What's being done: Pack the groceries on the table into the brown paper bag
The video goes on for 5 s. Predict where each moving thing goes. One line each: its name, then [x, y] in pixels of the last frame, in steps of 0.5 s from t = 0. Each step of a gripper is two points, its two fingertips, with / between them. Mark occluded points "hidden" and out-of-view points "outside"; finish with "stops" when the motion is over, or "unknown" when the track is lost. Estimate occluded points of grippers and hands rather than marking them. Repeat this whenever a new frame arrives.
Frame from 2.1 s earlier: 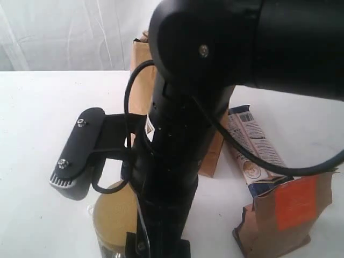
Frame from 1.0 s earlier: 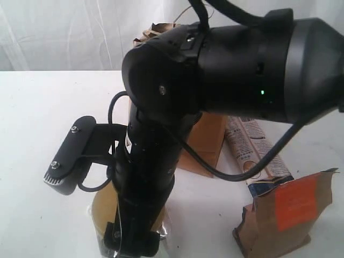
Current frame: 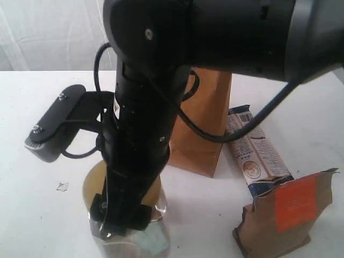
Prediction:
clear jar with yellow lid: [127, 214] hidden hidden hidden hidden [192, 10] hidden hidden hidden hidden [198, 94]
brown paper bag with handles: [180, 101] [180, 101] [180, 101] [180, 101] [180, 101] [180, 101] [179, 102] [179, 102] [180, 105] [182, 107] [185, 107]
robot's right gripper: [118, 228]/[137, 162] [31, 50]/outside outside outside outside outside outside [154, 25]/[202, 28] [156, 36]/[203, 40] [167, 60]/[214, 54] [171, 57]/[224, 48]

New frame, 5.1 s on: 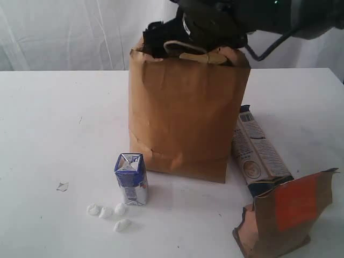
brown pouch with orange label: [284, 216] [284, 216] [284, 216] [284, 216] [284, 216] [284, 216] [283, 220] [282, 224] [284, 190] [260, 123] [155, 69]
robot's right gripper: [164, 47]/[219, 39] [153, 24]/[211, 17] [180, 19]/[247, 6] [244, 20]/outside outside [279, 116]/[321, 87] [281, 202]/[290, 138] [305, 235]/[299, 184] [297, 196]/[297, 195] [276, 75]/[277, 74] outside

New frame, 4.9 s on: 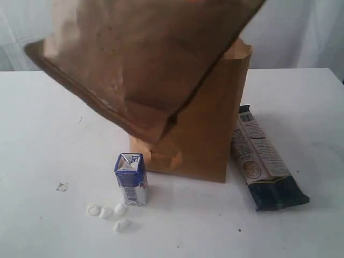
brown pouch with orange label: [148, 46] [184, 160] [212, 252] [212, 252] [212, 252] [212, 252] [212, 252] [212, 252] [212, 252] [209, 252] [213, 251]
robot's right gripper: outside outside outside [267, 132]/[267, 132] [257, 216]/[257, 215] outside outside outside outside outside/[203, 257] outside/[230, 246]

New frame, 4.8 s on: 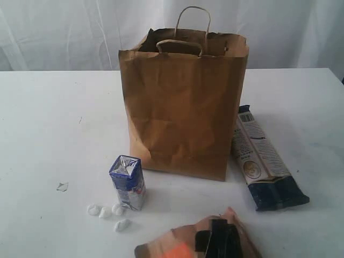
brown pouch with orange label: [203, 252] [228, 249] [242, 237] [271, 200] [268, 47] [224, 24] [183, 37] hidden hidden hidden hidden
robot's right gripper: outside/[209, 248] outside/[236, 252] [241, 236]/[245, 232] [290, 197]/[295, 195] outside outside outside [165, 6]/[167, 6] [129, 7]/[159, 9] outside outside

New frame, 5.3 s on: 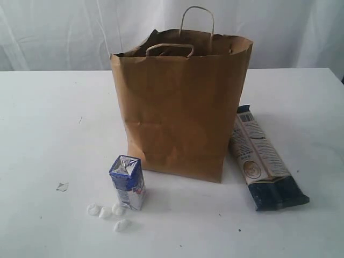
long blue and white spaghetti packet: [260, 158] [260, 158] [260, 158] [260, 158] [260, 158] [260, 158] [260, 158] [261, 158] [263, 159] [279, 159] [313, 146]
robot's right gripper: outside [299, 132]/[299, 132] [259, 119]/[298, 108] [258, 108]/[298, 97] [253, 97]/[300, 100] [250, 115]/[295, 113] [232, 137]/[272, 129] [232, 146]/[270, 135] [237, 152]/[264, 145] [261, 155]/[278, 150] [289, 134]/[306, 130]

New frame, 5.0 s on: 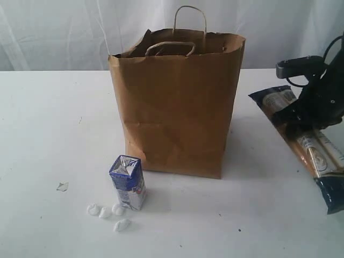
long blue and white spaghetti packet: [313, 146] hidden hidden hidden [198, 1] [177, 15] [155, 31] [151, 47] [145, 57] [143, 83] [153, 91]
brown paper bag with handles: [176, 103] [176, 103] [176, 103] [176, 103] [176, 103] [176, 103] [175, 104] [172, 107] stops
robot's right gripper: [289, 134]/[306, 130] [336, 46]/outside outside outside outside outside [144, 20]/[157, 23] [135, 42]/[148, 44] [130, 50]/[144, 49] [118, 43]/[140, 45] [141, 18]/[158, 19]

